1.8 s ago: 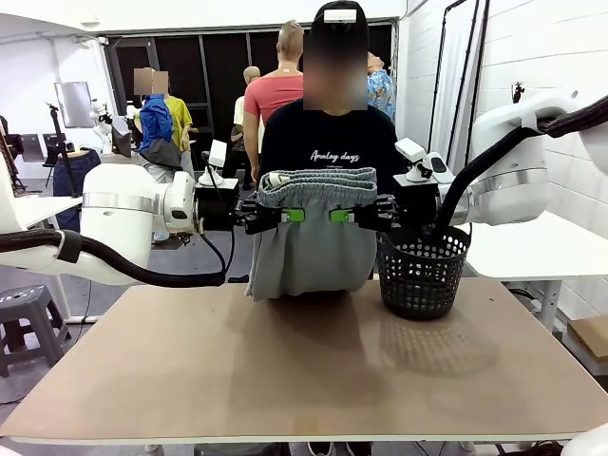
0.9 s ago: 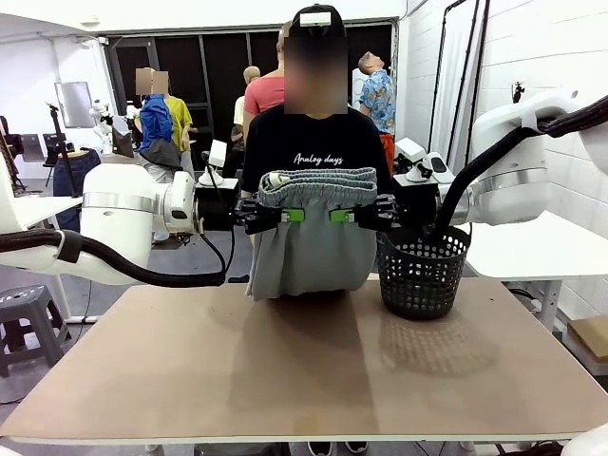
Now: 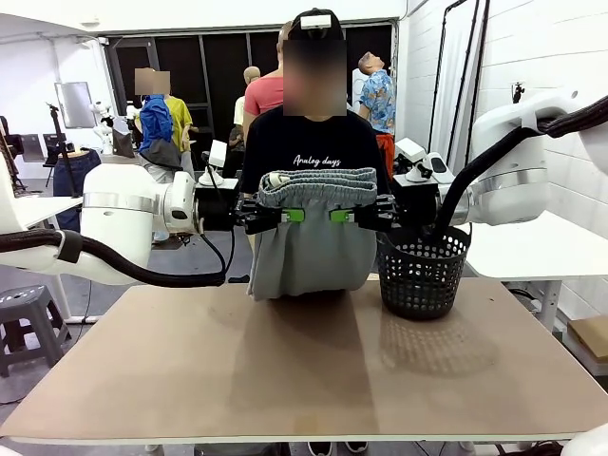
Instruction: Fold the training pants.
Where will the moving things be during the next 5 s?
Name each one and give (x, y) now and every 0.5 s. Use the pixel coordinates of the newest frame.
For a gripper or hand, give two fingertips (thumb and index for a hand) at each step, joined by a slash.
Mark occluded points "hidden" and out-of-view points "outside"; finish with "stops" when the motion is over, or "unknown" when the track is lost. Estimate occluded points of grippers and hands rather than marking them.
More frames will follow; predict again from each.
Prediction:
grey training pants: (313, 234) (313, 234) (313, 238) (313, 248) (313, 253) (313, 253) stops
hand on the right: outside outside outside outside outside outside outside outside (354, 170)/(351, 165) (358, 156)/(355, 153) (354, 158)/(351, 163)

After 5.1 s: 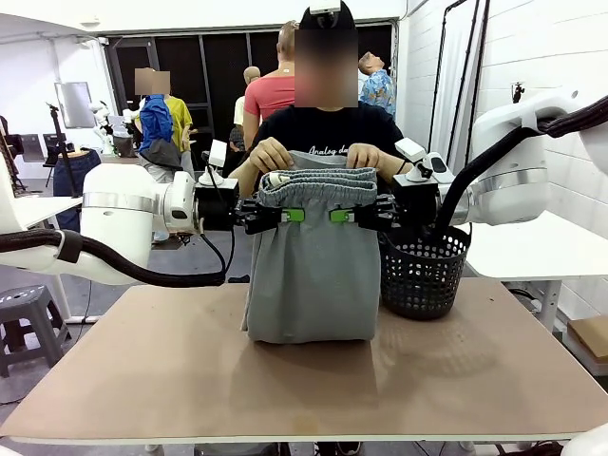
grey training pants: (313, 249) (312, 255) (312, 260) stops
hand on the left: (287, 159)/(293, 164) (282, 161)/(285, 167) (276, 162)/(276, 169) (275, 164)/(275, 170) (310, 163)/(308, 142) (320, 175)/(331, 153) (323, 179)/(330, 191) (324, 178)/(321, 194) stops
hand on the right: (352, 160)/(350, 166) (349, 161)/(346, 167) (345, 162)/(342, 167) (337, 171)/(329, 189) (334, 174)/(328, 200) (333, 173)/(327, 197) (335, 175)/(332, 199) (345, 124)/(354, 104) (386, 154)/(389, 175) outside outside

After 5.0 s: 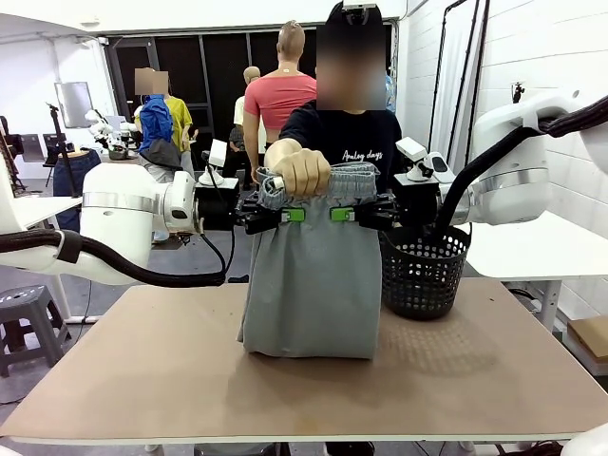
robot's left gripper: (305, 214)/(305, 213) (305, 215)/(305, 214) (303, 221)/(304, 209) (297, 224)/(299, 204) (296, 226)/(298, 204) (292, 226)/(292, 205) (281, 226)/(279, 205) (274, 225)/(272, 203) (265, 227)/(262, 205) (266, 228)/(263, 206) (262, 232)/(263, 209)
robot's right gripper: (330, 214)/(330, 215) (330, 214)/(330, 215) (329, 210)/(333, 219) (333, 206)/(342, 223) (334, 205)/(344, 223) (342, 201)/(351, 219) (352, 202)/(360, 219) (359, 204)/(367, 221) (368, 202)/(374, 219) (368, 208)/(374, 225) (360, 219)/(369, 235)

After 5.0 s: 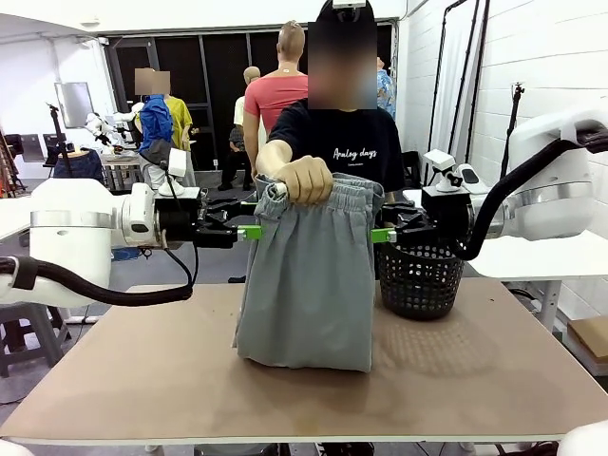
robot's left gripper: (262, 232)/(263, 209) (263, 229)/(263, 207) (263, 230)/(264, 208) (262, 231)/(262, 209) (260, 234)/(263, 212) (265, 241)/(272, 218) (270, 234)/(274, 212) (283, 232)/(285, 210) (294, 233)/(296, 213) (294, 240)/(296, 221) (300, 235)/(302, 219)
robot's right gripper: (360, 219)/(369, 235) (358, 226)/(371, 241) (348, 232)/(362, 248) (341, 225)/(353, 242) (335, 227)/(345, 244) (332, 219)/(341, 236) (325, 217)/(335, 234) (325, 219)/(333, 236) (328, 223)/(332, 240) (321, 221)/(325, 237) (317, 219)/(319, 231)

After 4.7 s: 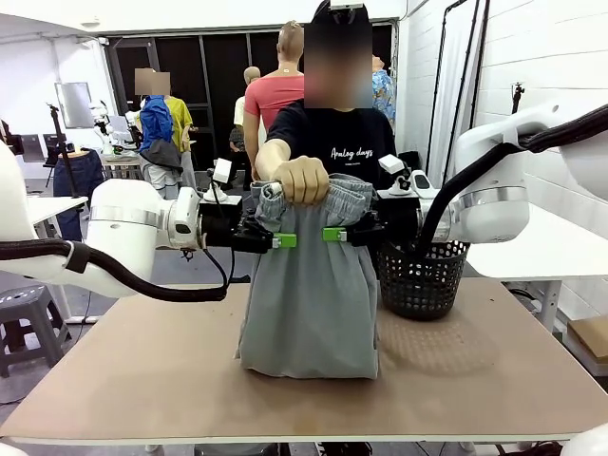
hand on the left: (324, 186)/(319, 201) (325, 186)/(321, 201) (326, 186)/(322, 202) (326, 184)/(323, 201) (344, 170)/(331, 187) (360, 155)/(359, 165) outside outside outside outside (382, 235)/(392, 250)
robot's left gripper: (297, 241)/(300, 221) (300, 229)/(300, 217) stops

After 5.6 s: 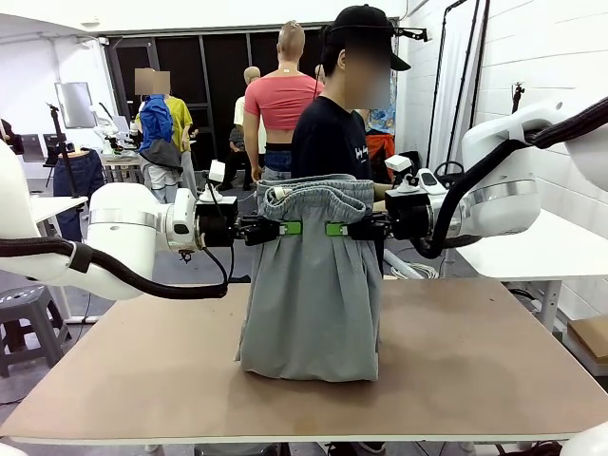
grey training pants: (311, 280) (310, 277) (309, 248) (309, 241) (308, 236) (306, 224) (304, 212) (301, 242) (300, 257) (300, 276) (299, 284)
black perforated basket: (448, 210) (472, 203) (486, 206) (489, 212) stops
hand on the left: (429, 196)/(445, 205) (462, 191)/(480, 199) (480, 189)/(501, 199) (485, 191)/(505, 207) (474, 209)/(490, 229) (445, 248)/(452, 266) (416, 287)/(415, 303) (417, 287)/(416, 303) (419, 284)/(420, 301) (409, 284)/(409, 301) (400, 202)/(401, 206)
robot's left gripper: (302, 227)/(302, 226) (302, 224)/(302, 223) (304, 177)/(304, 176) (302, 161)/(301, 160) (301, 166)/(301, 165) (298, 148)/(297, 147) (298, 145)/(297, 145) (294, 183)/(293, 183) (290, 206)/(290, 205) (290, 231)/(290, 231) (290, 234)/(290, 233)
robot's right gripper: (324, 229)/(325, 230) (323, 226)/(323, 228) (314, 180)/(315, 181) (313, 164)/(313, 165) (314, 169)/(314, 170) (308, 152)/(309, 153) (302, 150)/(302, 151) (305, 191)/(305, 191) (308, 212)/(308, 211) (309, 240)/(309, 239) (310, 240)/(310, 239)

